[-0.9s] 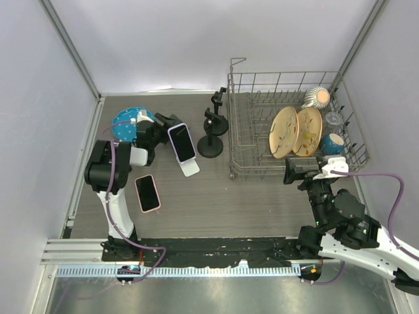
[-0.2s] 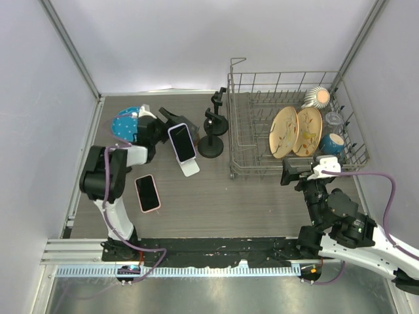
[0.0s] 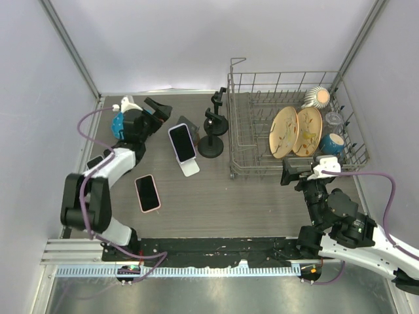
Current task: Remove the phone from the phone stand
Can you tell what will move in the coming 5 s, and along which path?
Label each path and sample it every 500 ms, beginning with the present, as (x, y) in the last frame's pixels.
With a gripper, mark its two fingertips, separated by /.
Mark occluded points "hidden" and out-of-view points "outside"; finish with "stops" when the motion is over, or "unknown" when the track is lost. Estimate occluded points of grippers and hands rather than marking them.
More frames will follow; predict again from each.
robot's left gripper: (158, 120)/(171, 108) (128, 149)/(145, 134) (154, 183)/(173, 173) (158, 178)/(176, 168) (144, 182)/(162, 170) (152, 164)/(172, 152) (165, 143)/(188, 135) (167, 140)/(190, 133) (170, 141)/(191, 134) (172, 142)/(190, 136) (170, 137)/(187, 130)
robot's right gripper: (284, 160)/(313, 156) (278, 160)/(307, 155) (272, 163)/(300, 156) stops

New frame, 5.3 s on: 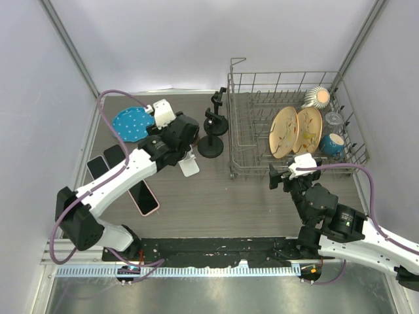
phone in lavender case: hidden (159, 178) (163, 184) stops
robot's left gripper: (163, 137)/(181, 129) (148, 174)/(165, 166) (153, 181)/(168, 173) (151, 185)/(167, 177) (147, 186)/(167, 175) (132, 162)/(154, 149) (81, 165)/(106, 153) (74, 173)/(98, 160) stops
robot's right gripper: (270, 165)/(298, 157) (270, 165)/(298, 157) (270, 165)/(298, 157) (271, 165)/(299, 157) (271, 165)/(299, 157) (272, 164)/(300, 157) (295, 157)/(326, 158) (324, 157)/(351, 166) stops

